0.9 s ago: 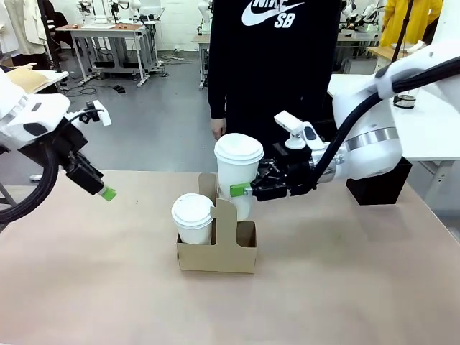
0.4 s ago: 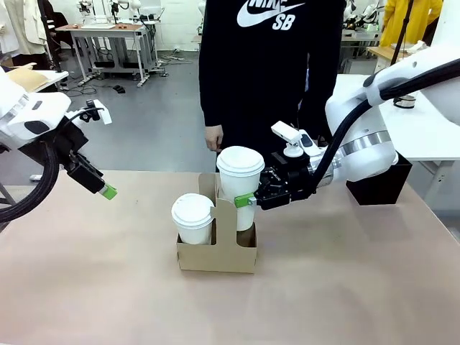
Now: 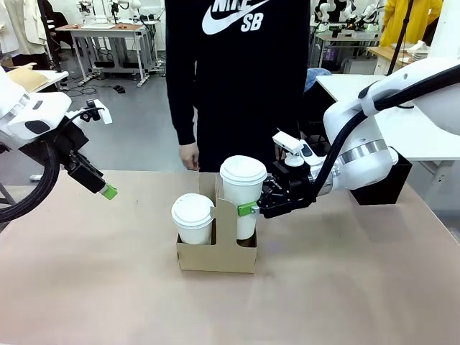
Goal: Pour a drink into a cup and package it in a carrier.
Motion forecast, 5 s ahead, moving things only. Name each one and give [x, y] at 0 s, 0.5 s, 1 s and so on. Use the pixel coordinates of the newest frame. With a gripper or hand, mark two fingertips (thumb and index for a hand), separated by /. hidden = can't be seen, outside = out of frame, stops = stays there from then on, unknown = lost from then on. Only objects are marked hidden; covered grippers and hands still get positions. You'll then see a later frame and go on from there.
white lidded paper cup: [242, 197] [243, 207] [244, 219] [243, 227] [245, 231] stops
hand on the left: [196, 165]/[194, 170] [190, 169]/[185, 174] [197, 170]/[192, 174] [205, 169]/[200, 172] [209, 168]/[204, 173] [210, 169]/[206, 173] [209, 168]/[205, 173] [209, 168]/[205, 172] [209, 168]/[204, 172] [208, 168]/[204, 172] [218, 183]/[211, 189]
hand on the right: [277, 155]/[280, 161] [276, 164]/[280, 169] [279, 161]/[284, 166] [287, 166]/[292, 171] [290, 166]/[293, 171] [289, 169]/[294, 172] [289, 168]/[292, 172] [289, 168]/[292, 173] [289, 169]/[293, 173] [289, 169]/[293, 173] [291, 161]/[293, 166]
robot's right gripper: [225, 192]/[239, 209] [225, 204]/[241, 221] [226, 218]/[243, 235] [224, 224]/[243, 243] [231, 220]/[252, 242] [254, 205]/[273, 227] [308, 195]/[314, 209] [359, 206]/[351, 211] [378, 197]/[364, 203] stops

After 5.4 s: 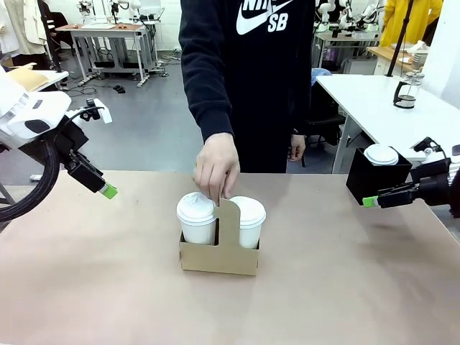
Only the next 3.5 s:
white lidded paper cup: [245, 231] [269, 188] [293, 144] [321, 109] [363, 103] [404, 97] [422, 95] [422, 96]
white lidded paper cup: [198, 226] [237, 187] [275, 148] [315, 115] [357, 107] [399, 99] [417, 96] [417, 97]
brown cardboard cup carrier: [219, 234] [251, 193] [283, 152] [318, 118] [362, 109] [406, 101] [424, 98] [424, 98]
hand on the left: [226, 196]/[216, 202] [260, 155]/[252, 162] [294, 114]/[287, 121] [331, 81]/[326, 88] [377, 77]/[377, 83] [423, 73]/[429, 78] [417, 84]/[418, 92] [342, 125]/[345, 132]

